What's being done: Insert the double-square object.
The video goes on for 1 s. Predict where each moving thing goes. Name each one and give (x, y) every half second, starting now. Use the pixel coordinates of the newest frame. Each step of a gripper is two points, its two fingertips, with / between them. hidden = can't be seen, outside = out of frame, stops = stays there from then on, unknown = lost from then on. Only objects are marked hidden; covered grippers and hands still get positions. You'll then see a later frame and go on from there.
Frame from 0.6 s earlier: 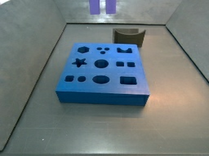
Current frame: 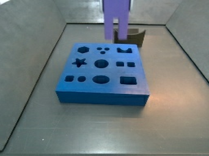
purple double-square peg: (116, 17) (122, 37) (129, 48)
robot gripper: (102, 12)/(131, 11) (109, 36)/(135, 36) (117, 47)/(140, 47)

